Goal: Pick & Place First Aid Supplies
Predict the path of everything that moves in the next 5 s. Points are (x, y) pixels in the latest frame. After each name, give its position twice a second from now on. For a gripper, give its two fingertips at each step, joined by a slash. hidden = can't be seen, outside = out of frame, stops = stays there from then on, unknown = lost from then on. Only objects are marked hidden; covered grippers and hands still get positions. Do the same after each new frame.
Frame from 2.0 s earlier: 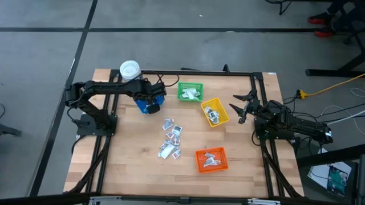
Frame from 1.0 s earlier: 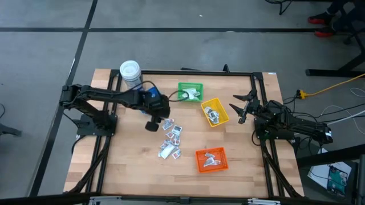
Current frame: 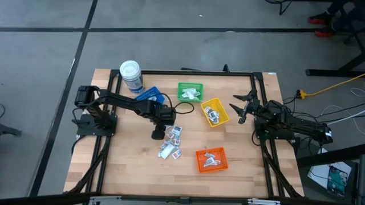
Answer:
small white packet: (167, 126) hidden hidden hidden (172, 126) (190, 129) (201, 138) (210, 153) (213, 160) (209, 161) (209, 161)
robot's left gripper: (167, 124)/(166, 128) (166, 123)/(167, 127) (166, 127)/(167, 131) (166, 129)/(166, 129) (170, 126)/(170, 126) (191, 128)/(191, 128) (198, 136)/(198, 136) (211, 154)/(211, 154) (211, 162)/(211, 163) (204, 167)/(203, 171) (175, 157)/(174, 163)

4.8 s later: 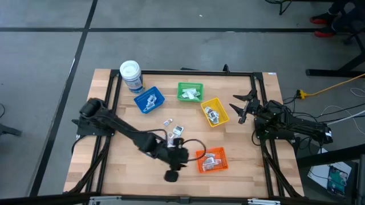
large white packet: hidden hidden (167, 151) (167, 151) (167, 151) (169, 150) (176, 153) (184, 143) (192, 134) (190, 104) (190, 92)
robot's left gripper: (187, 162)/(186, 167) (165, 156)/(164, 161) (163, 153)/(161, 157) (166, 156)/(164, 160) (168, 156)/(166, 160) (166, 157)/(166, 157) (171, 170)/(171, 170) (182, 167)/(182, 167) (191, 139)/(191, 139) (195, 106)/(195, 106) (190, 98)/(190, 98)

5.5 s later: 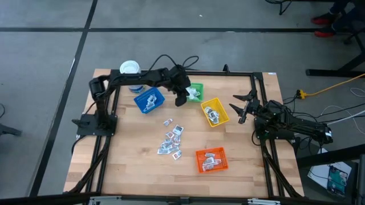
narrow white packet: (168, 122) (168, 122) (168, 122) (168, 122) (168, 122) hidden hidden hidden hidden hidden (181, 126)
robot's left gripper: (189, 95)/(189, 95) (189, 90)/(189, 93) (190, 87)/(191, 91) (191, 92)/(192, 96) (183, 115)/(183, 119) (175, 124)/(175, 129) (169, 126)/(169, 130) (168, 123)/(167, 127) (168, 124)/(167, 128) (168, 126)/(168, 126) (175, 127)/(175, 127)

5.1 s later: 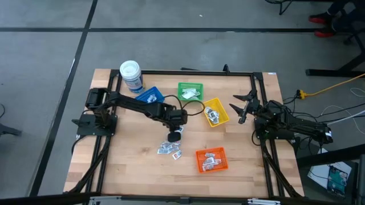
narrow white packet: (181, 126) (200, 133) (212, 146) (212, 159) (217, 161) stops
robot's left gripper: (179, 128)/(179, 128) (200, 136)/(200, 136) (208, 148)/(208, 148) (211, 162)/(211, 162) (215, 162)/(215, 162) (216, 160)/(215, 162) (215, 155)/(215, 161) (183, 148)/(183, 153) (162, 147)/(162, 151) (159, 147)/(159, 151) (158, 155)/(158, 158)

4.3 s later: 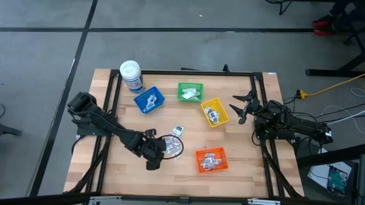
long blue-printed packet: (164, 151) (164, 151) (164, 151) (164, 151) (164, 151) (166, 152) (167, 152) (181, 156) (196, 161) (209, 158) (210, 159)
robot's left gripper: (160, 148)/(160, 152) (159, 153)/(159, 157) (159, 155)/(157, 158) (162, 154)/(161, 158) (163, 150)/(162, 153) (163, 148)/(162, 151) (162, 158)/(161, 158) (168, 178)/(168, 178) (190, 169)/(190, 169) (209, 160)/(209, 160) (209, 157)/(209, 157)

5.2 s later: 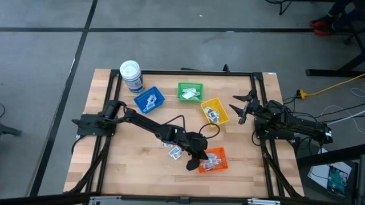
square dark-printed packet: hidden hidden hidden hidden (178, 130) (178, 130) (178, 130) (178, 130) (184, 130) (193, 129) (200, 130)
robot's left gripper: (208, 160)/(208, 160) (208, 159)/(208, 161) (201, 150)/(201, 155) (179, 136)/(180, 141) (168, 130)/(169, 134) (170, 130)/(171, 134) (168, 131)/(169, 135) (169, 132)/(170, 135) (174, 133)/(174, 133) (191, 129)/(191, 129) (202, 132)/(202, 132)

